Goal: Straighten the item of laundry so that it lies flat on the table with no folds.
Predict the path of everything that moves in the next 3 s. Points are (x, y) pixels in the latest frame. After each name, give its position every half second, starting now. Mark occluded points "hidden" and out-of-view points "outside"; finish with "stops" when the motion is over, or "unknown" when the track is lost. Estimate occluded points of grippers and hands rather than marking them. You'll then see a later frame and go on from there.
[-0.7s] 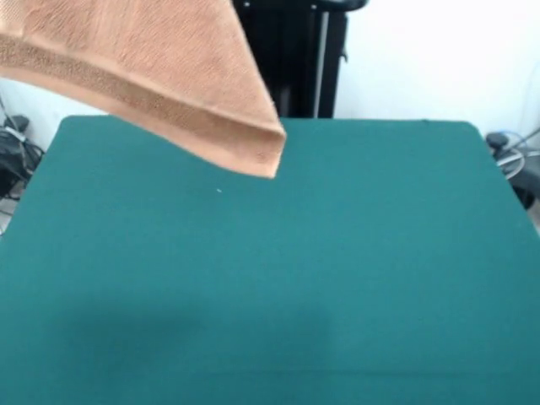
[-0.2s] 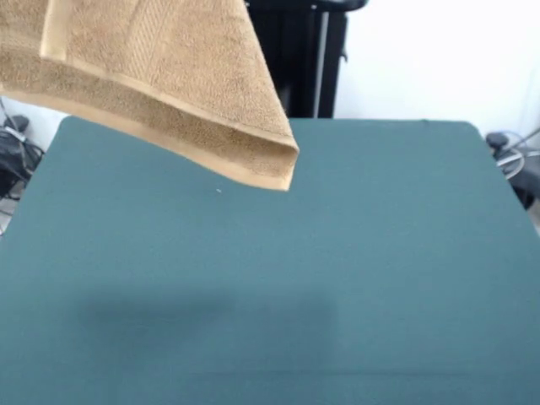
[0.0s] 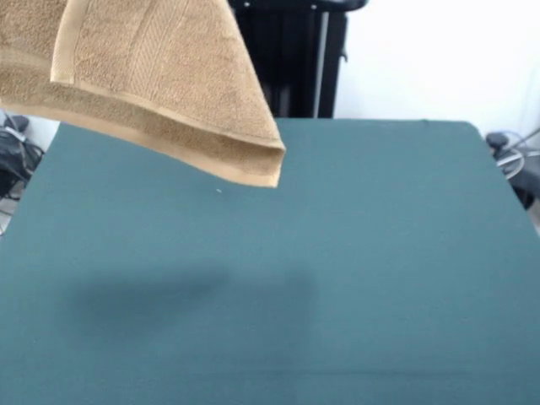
tan towel: (140, 64) (132, 71) (124, 78) (110, 95) (99, 110) (99, 114) (97, 121)

